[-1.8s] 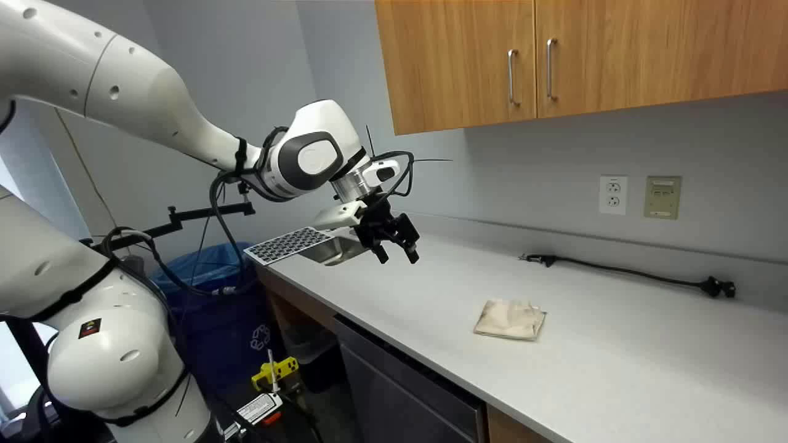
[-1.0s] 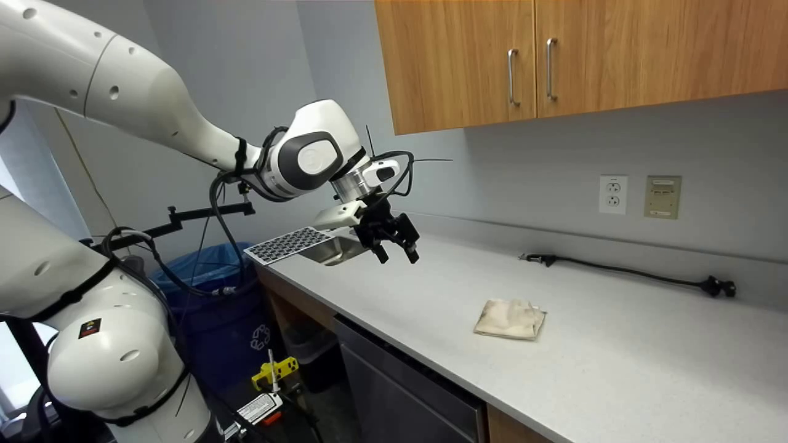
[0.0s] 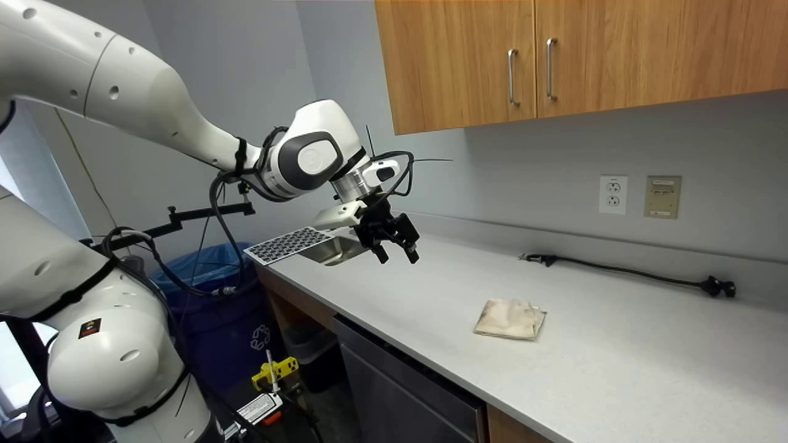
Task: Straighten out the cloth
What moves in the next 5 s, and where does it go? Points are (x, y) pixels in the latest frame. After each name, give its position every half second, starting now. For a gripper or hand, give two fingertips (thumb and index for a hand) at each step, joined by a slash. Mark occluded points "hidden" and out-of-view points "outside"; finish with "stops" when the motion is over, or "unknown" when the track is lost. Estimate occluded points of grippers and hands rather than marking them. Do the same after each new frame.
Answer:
human hand: outside outside outside (41, 322)/(48, 320) outside outside outside outside (44, 384)/(57, 394) (41, 360)/(57, 359) (43, 348)/(58, 344)
gripper: (415, 260)/(387, 260) (416, 261)/(388, 262) (418, 265)/(390, 265) (420, 266)/(392, 266) (438, 268)/(410, 264) (444, 267)/(416, 263) (450, 280)/(425, 272) (483, 283)/(461, 273) (501, 294)/(485, 280) (505, 301)/(495, 287) (504, 303)/(495, 289)

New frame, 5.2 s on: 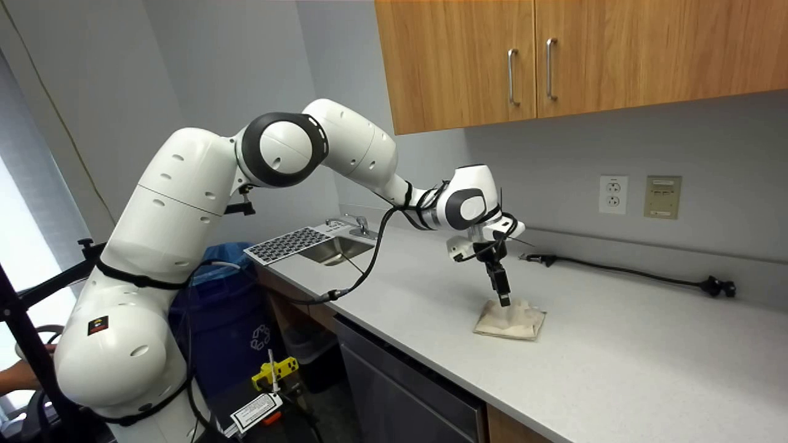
beige cloth: (510, 320) (510, 320) (510, 320) (510, 320) (510, 320) (510, 320) (513, 318) (532, 308) (563, 283) (527, 282) (494, 283)
human hand: (44, 348)/(58, 347) (49, 355)/(61, 357) (53, 362)/(64, 368) (49, 352)/(62, 353) (45, 343)/(60, 339) (44, 343)/(59, 338) (40, 339)/(54, 335) (30, 314)/(39, 321) outside outside outside
gripper: (506, 305)/(498, 290) (515, 309)/(510, 293) (518, 312)/(516, 297) (520, 315)/(520, 309) (522, 309)/(522, 309) (523, 306)/(523, 303) (525, 302)/(525, 301) (544, 273)/(543, 272) (556, 218)/(556, 218) (505, 231)/(505, 231) (451, 251)/(451, 251)

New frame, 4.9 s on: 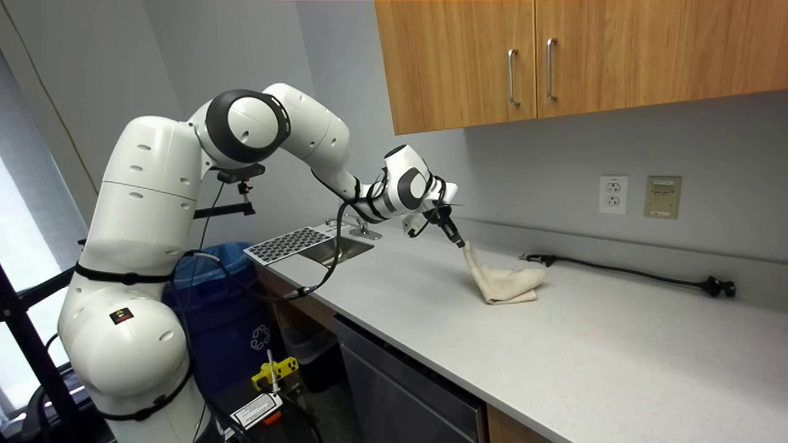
beige cloth: (501, 282) (475, 287) stops
human hand: outside outside outside (38, 307)/(54, 302) (54, 304)/(66, 306) (64, 314)/(75, 320) (65, 329)/(76, 335) (65, 334)/(76, 340) (65, 332)/(76, 338) (61, 322)/(73, 327) (25, 316)/(37, 315)
gripper: (463, 245)/(462, 245) (426, 270)/(426, 270) (418, 296)/(414, 290) (441, 291)/(429, 280) (459, 282)/(446, 272) (474, 273)/(460, 266) (483, 270)/(469, 262) (489, 274)/(475, 267) (495, 267)/(486, 263) (494, 269)/(494, 268) (509, 269)/(508, 269)

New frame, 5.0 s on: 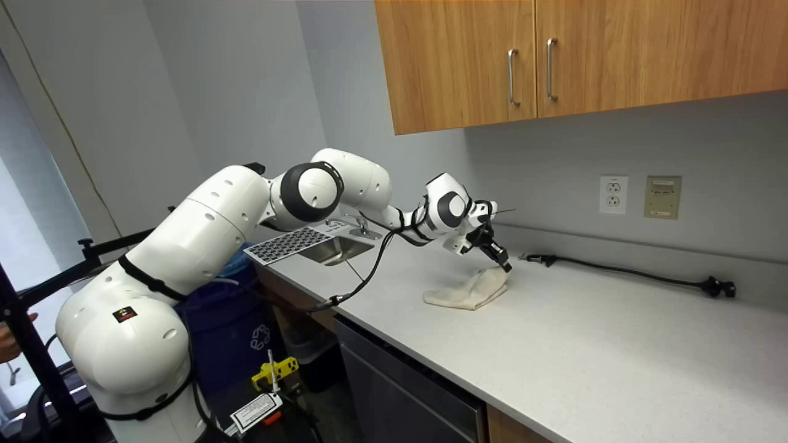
beige cloth: (473, 290) (474, 291) (484, 298) (494, 305) (497, 312) stops
human hand: (25, 316)/(37, 315) outside outside outside outside (30, 330)/(48, 320) (46, 324)/(61, 313) (60, 334)/(72, 332) (61, 348)/(72, 354) (60, 354)/(71, 360) (58, 358)/(69, 364)
gripper: (509, 269)/(508, 269) (513, 278)/(513, 278) (510, 297)/(510, 297) (504, 315)/(502, 314) (503, 326)/(493, 321) (496, 311)/(484, 303) (484, 289)/(471, 279) (474, 285)/(454, 275) (483, 296)/(460, 287) stops

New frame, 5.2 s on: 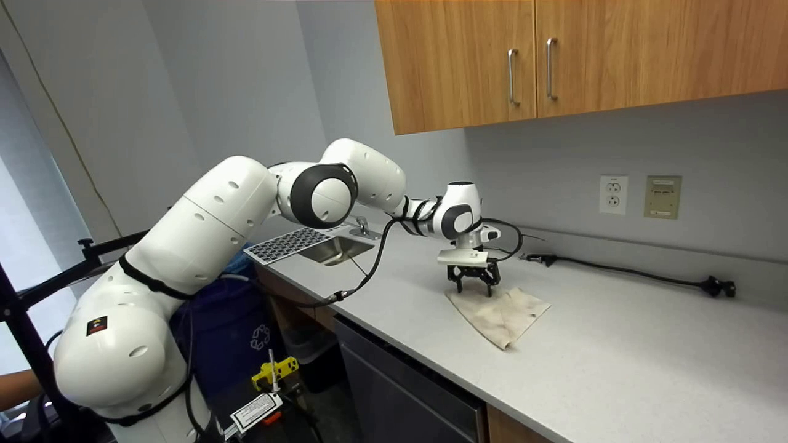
human hand: (58, 359)/(69, 365) (58, 358)/(69, 364) (58, 356)/(69, 362) (58, 360)/(69, 366) (57, 362)/(68, 368) (57, 358)/(68, 364) (57, 353)/(68, 359) (55, 348)/(66, 354) (34, 331)/(46, 333) (15, 316)/(27, 314) (23, 331)/(35, 330)
gripper: (490, 295)/(462, 292) (500, 294)/(472, 293) (501, 296)/(473, 295) (499, 296)/(473, 294) (492, 303)/(470, 299) (486, 301)/(480, 300) (491, 300)/(472, 297) (493, 298)/(465, 293) (483, 301)/(456, 292) (474, 294)/(446, 286) (459, 289)/(431, 281)

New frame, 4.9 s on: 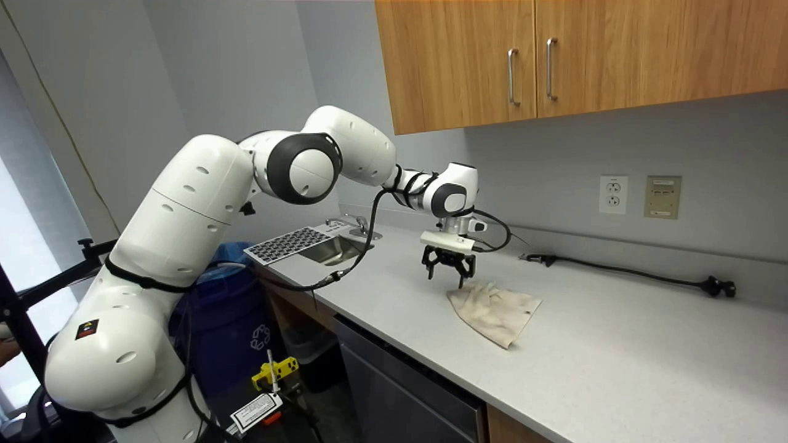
human hand: (21, 331)/(32, 331) (39, 335)/(57, 321) (46, 353)/(61, 346) (52, 372)/(64, 374) (53, 378)/(65, 384) (52, 370)/(63, 376) (50, 354)/(61, 359) (40, 334)/(58, 326) (30, 331)/(48, 323) (20, 336)/(34, 334) (10, 342)/(21, 345)
gripper: (461, 288)/(433, 280) (462, 297)/(434, 289) (481, 297)/(453, 290) (490, 301)/(464, 294) (498, 303)/(472, 296) (494, 301)/(469, 292) (491, 301)/(466, 291) (483, 300)/(459, 291) (468, 297)/(444, 288) (465, 295)/(441, 288) (457, 310)/(433, 300)

